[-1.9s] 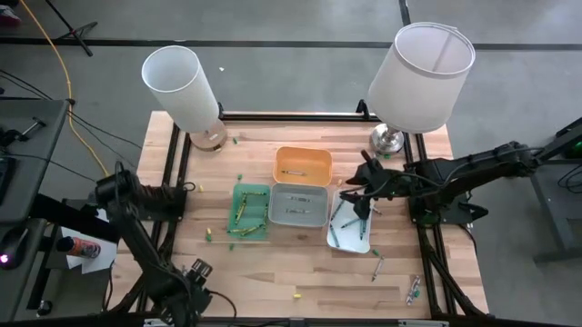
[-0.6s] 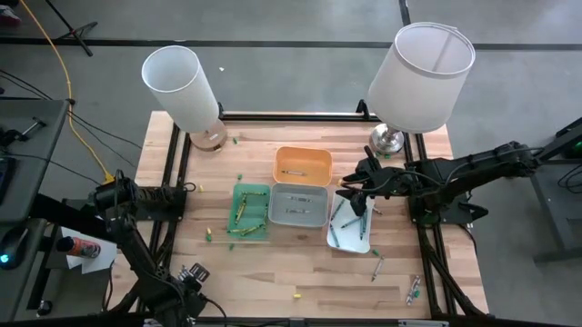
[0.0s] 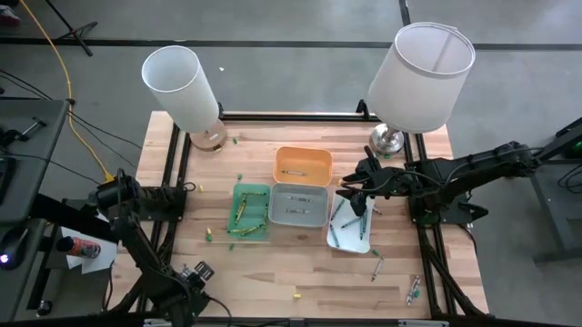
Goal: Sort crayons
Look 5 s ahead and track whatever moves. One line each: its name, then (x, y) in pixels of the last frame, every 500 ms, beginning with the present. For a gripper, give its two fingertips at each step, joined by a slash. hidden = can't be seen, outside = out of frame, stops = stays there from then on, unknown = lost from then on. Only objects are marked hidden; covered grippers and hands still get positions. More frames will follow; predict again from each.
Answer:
silver crayon: (190, 272) (198, 264) hidden (213, 245) stops
silver crayon: (186, 276) hidden hidden (206, 248) stops
robot's left gripper: (199, 286)/(193, 293) (210, 273)/(205, 280) (197, 279)/(197, 288) (191, 268)/(193, 276) (191, 271)/(193, 279) (193, 260)/(194, 269) (185, 292)/(180, 301) (196, 289)/(191, 297) (201, 284)/(201, 285) (235, 249)/(235, 249) (301, 175)/(301, 175)

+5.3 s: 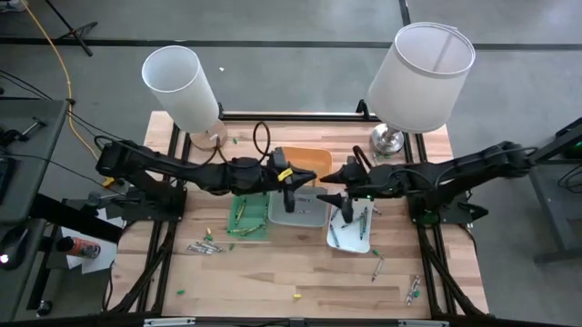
silver crayon: (315, 180) (302, 187) (307, 216) (308, 217) (309, 218) (309, 218) (309, 218) (309, 218) (309, 218) (309, 218) hidden
silver crayon: (376, 162) (376, 162) hidden hidden hidden hidden hidden hidden (344, 166) (321, 177) hidden
robot's left gripper: (316, 175)/(316, 175) (302, 184)/(302, 184) (298, 215)/(298, 215) (308, 204)/(307, 211) (277, 175)/(278, 186) (245, 141)/(247, 152) (243, 140)/(244, 151) (241, 136)/(243, 146) (240, 133)/(243, 143) (245, 137)/(247, 146) (228, 135)/(227, 148)
robot's right gripper: (318, 195)/(320, 181) (322, 190)/(327, 175) (330, 176)/(338, 166) (330, 174)/(339, 166) (347, 183)/(358, 180) (370, 166)/(381, 165) (370, 169)/(380, 168) (374, 174)/(375, 174) (352, 169)/(352, 169) (323, 181)/(323, 181) (310, 203)/(310, 203)

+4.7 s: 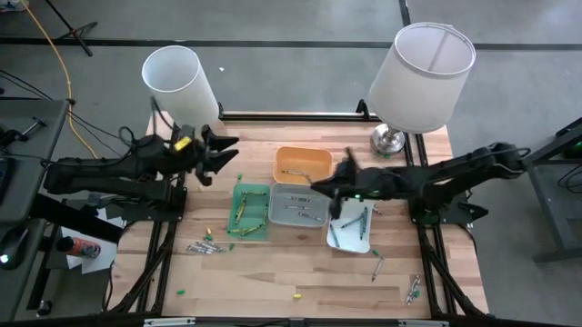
silver crayon: (309, 182) hidden (295, 211) stops
robot's left gripper: (239, 139)/(239, 150) (228, 136)/(228, 148) (231, 136)/(231, 148) (231, 135)/(230, 144) (239, 124)/(244, 132) (235, 114)/(242, 124) (230, 121)/(230, 130) (219, 105)/(223, 111) (249, 202)/(248, 215) (206, 232)/(202, 245) (202, 246)/(197, 259)
robot's right gripper: (313, 185)/(313, 185) (307, 206)/(307, 206) (303, 208)/(306, 199) (341, 224)/(344, 210) (340, 172)/(351, 160) (341, 109)/(356, 100) (356, 133)/(364, 120) (366, 103)/(379, 95) (345, 120)/(355, 110) (353, 100)/(366, 95) (354, 93)/(366, 90)

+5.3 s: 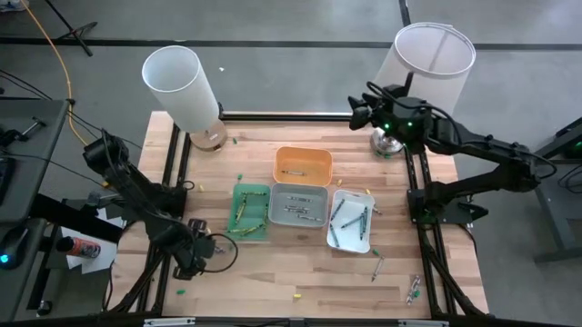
silver crayon: hidden hidden hidden hidden hidden (207, 266) hidden hidden (299, 209) stops
robot's left gripper: (200, 248)/(197, 261) (197, 249)/(192, 261) (193, 250)/(189, 262) (193, 251)/(191, 261) (194, 266)/(194, 266) (242, 215)/(242, 215) (297, 198)/(297, 198) (300, 205)/(300, 205) (296, 190)/(295, 200) (253, 148)/(257, 159) (244, 145)/(247, 157)
robot's right gripper: (350, 98)/(362, 95) (348, 106)/(359, 104) (349, 107)/(360, 106) (348, 108)/(360, 107) (348, 108)/(360, 107) (336, 129)/(345, 123) (336, 133)/(344, 123) (336, 133)/(344, 123) (336, 133)/(344, 122) (334, 151)/(339, 140) (334, 151)/(339, 140)

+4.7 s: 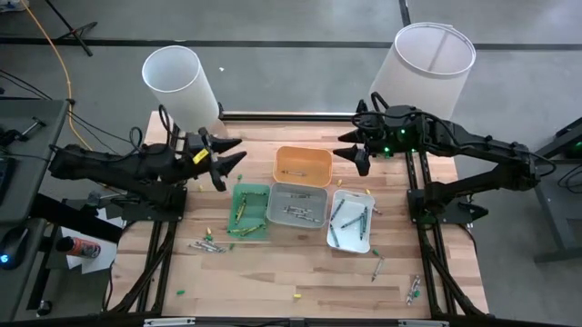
silver crayon: (202, 248) (202, 248) (202, 248) (202, 248) (202, 248) (204, 267) (232, 249) (276, 200) (303, 168) (302, 163) (301, 158)
robot's left gripper: (242, 140)/(246, 151) (245, 159)/(247, 172) (196, 232)/(192, 244) (189, 239)/(186, 248) (194, 242)/(192, 251) (188, 262)/(188, 262) (245, 231)/(245, 231) (297, 169)/(297, 169) (303, 171)/(303, 171) (301, 169)/(301, 169) (300, 166)/(300, 168)
robot's right gripper: (334, 151)/(339, 140) (332, 148)/(337, 138) (321, 152)/(327, 143) (322, 154)/(328, 144) (324, 156)/(330, 147) (325, 158)/(331, 148) (325, 163)/(329, 151) (318, 171)/(319, 158) (306, 170)/(310, 156) (294, 161)/(298, 152) (297, 156)/(297, 156)

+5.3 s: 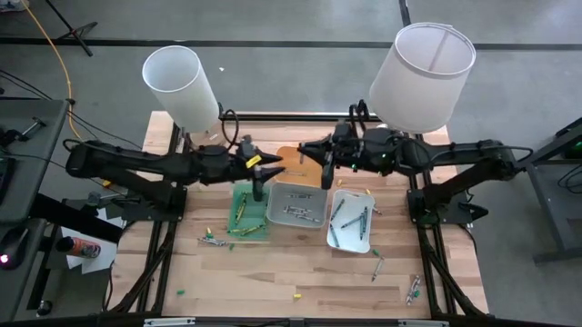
silver crayon: (301, 155) (297, 157) hidden hidden hidden hidden (295, 205) stops
robot's left gripper: (284, 159)/(286, 167) (249, 155)/(252, 165) (240, 157)/(243, 167) (240, 155)/(243, 165) stops
robot's right gripper: (300, 146)/(301, 146) (295, 148)/(295, 148) (295, 202)/(295, 202) (294, 201)/(294, 201) (294, 202)/(294, 202) (295, 205)/(295, 198) (309, 193)/(311, 180) (339, 208)/(343, 197) (373, 253)/(384, 250) (376, 269)/(389, 269) (375, 267)/(388, 267)

